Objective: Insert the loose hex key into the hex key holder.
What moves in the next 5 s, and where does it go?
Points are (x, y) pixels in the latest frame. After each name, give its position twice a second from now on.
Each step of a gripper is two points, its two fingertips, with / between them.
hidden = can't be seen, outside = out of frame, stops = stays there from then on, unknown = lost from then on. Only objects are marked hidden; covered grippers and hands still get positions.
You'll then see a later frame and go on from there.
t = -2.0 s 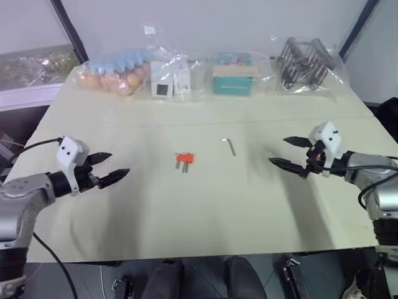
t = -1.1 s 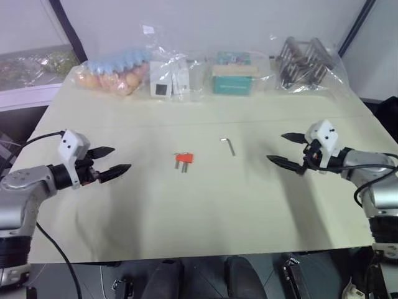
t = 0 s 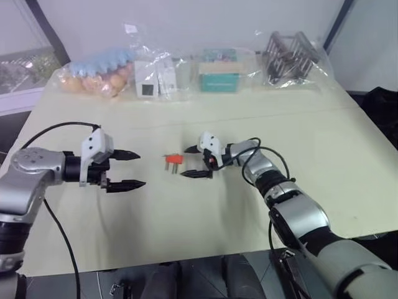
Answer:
orange hex key holder: (174, 161) (169, 163) (175, 148) (178, 125) (180, 113) (181, 109) (181, 112) (177, 126) (173, 140) (175, 146) (177, 146)
left gripper: (141, 157)/(147, 183) (140, 159)/(149, 185) (141, 148)/(151, 172) (148, 127)/(160, 149) (175, 106)/(183, 121) (186, 104)/(191, 114) (188, 112)/(192, 116) (185, 126)/(188, 130) (182, 140)/(184, 143) (183, 145)/(185, 149) (185, 145)/(187, 148)
right gripper: (183, 151)/(180, 174) (176, 158)/(173, 169) (180, 142)/(181, 153) (182, 118)/(187, 129) (185, 105)/(190, 116) (187, 101)/(191, 113) (192, 102)/(194, 115) (209, 112)/(204, 128) (226, 122)/(215, 140) (221, 133)/(213, 147) (217, 141)/(215, 144)

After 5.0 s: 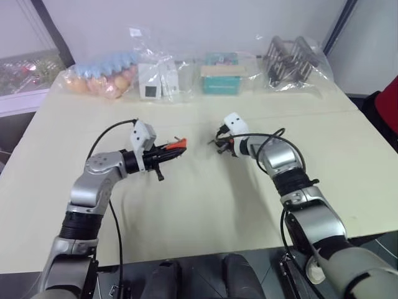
orange hex key holder: (177, 146) (182, 130) (193, 120) (194, 116) (194, 112) (193, 109) (190, 108) (188, 106) (189, 117) (189, 121) (190, 122)
silver L-shaped hex key: (218, 146) (199, 76) (196, 82) (196, 88) (197, 86) (197, 84) (196, 87) (194, 90) (195, 106) (196, 111) (198, 111)
left gripper: (185, 145)/(187, 148) (191, 130)/(193, 133) (201, 121)/(204, 125) (202, 116)/(205, 120) (203, 113)/(206, 116) (201, 110)/(204, 113) (200, 108)/(203, 111) (198, 106)/(201, 109) (198, 117)/(200, 121) (198, 121)/(200, 125) (199, 122)/(201, 126)
right gripper: (217, 141)/(215, 144) (200, 68)/(195, 70) (197, 73)/(193, 76) (196, 79)/(192, 82) (198, 77)/(193, 79) (201, 77)/(195, 80) (206, 81)/(195, 87) (211, 86)/(195, 94) (223, 85)/(206, 95) (210, 96)/(195, 110) (201, 105)/(196, 110)

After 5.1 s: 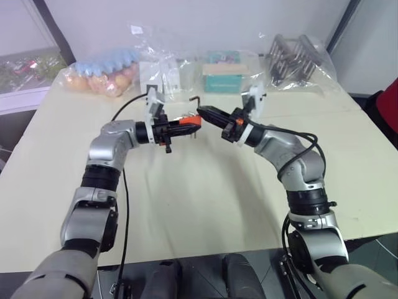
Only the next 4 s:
orange hex key holder: (190, 123) (192, 125) (193, 126) (194, 125) (194, 124) (195, 123) (196, 125) (196, 129) (195, 140)
silver L-shaped hex key: (198, 111) (200, 114) (202, 115) (202, 115) (202, 113) (203, 112) (204, 114) (203, 127) (202, 141)
left gripper: (199, 123)/(201, 126) (201, 125)/(203, 129) (202, 126)/(204, 130) (202, 126)/(204, 129) (202, 124)/(205, 127) (203, 123)/(206, 127) (204, 125)/(207, 129) (204, 130)/(207, 133) (202, 140)/(205, 144)
right gripper: (200, 107)/(197, 109) (199, 109)/(190, 117) (202, 107)/(195, 113) (203, 106)/(193, 115) (206, 102)/(193, 114) (209, 99)/(198, 108) (206, 102)/(203, 105) (216, 117)/(210, 128) (227, 134)/(218, 156)

